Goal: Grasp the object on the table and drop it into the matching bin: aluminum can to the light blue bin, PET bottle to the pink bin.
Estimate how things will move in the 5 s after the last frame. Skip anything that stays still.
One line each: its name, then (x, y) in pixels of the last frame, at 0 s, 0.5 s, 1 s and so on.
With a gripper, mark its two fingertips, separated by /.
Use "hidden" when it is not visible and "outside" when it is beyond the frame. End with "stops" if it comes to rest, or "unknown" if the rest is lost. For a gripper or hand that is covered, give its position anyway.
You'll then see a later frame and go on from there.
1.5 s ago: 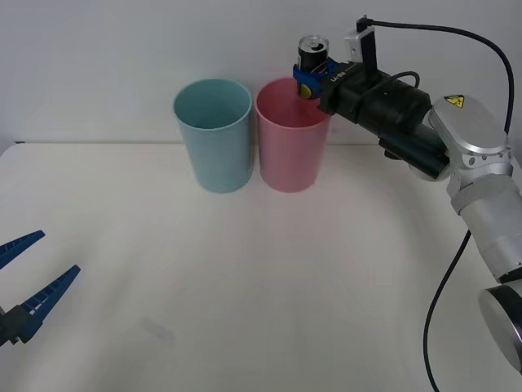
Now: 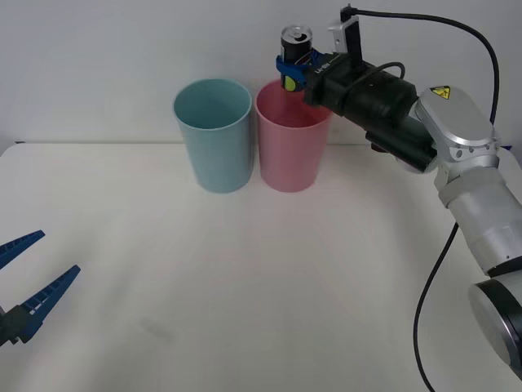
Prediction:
black aluminum can: (295, 59) (265, 56) (234, 54) (211, 58) (215, 88) (219, 118) hidden hidden hidden hidden hidden
right gripper: (277, 59)/(297, 47) (246, 56)/(266, 45) (216, 54)/(236, 42) (189, 53)/(212, 40) (179, 59)/(216, 38) (168, 65)/(219, 36) (191, 78)/(241, 44) (223, 92)/(267, 55) (270, 120)/(309, 76) (330, 162)/(366, 112) (388, 208)/(423, 156)

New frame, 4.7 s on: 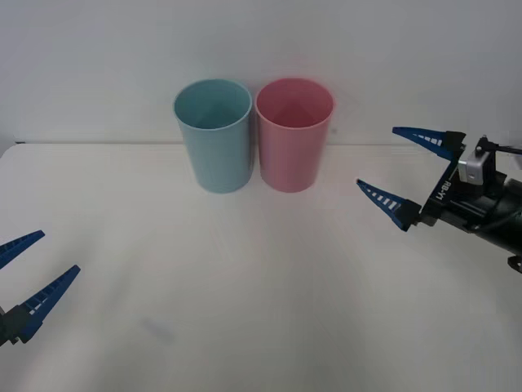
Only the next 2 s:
right gripper: (357, 181)/(393, 130) (412, 231)/(448, 177) (444, 270)/(481, 216) (461, 291)/(500, 235) (462, 295)/(501, 237)

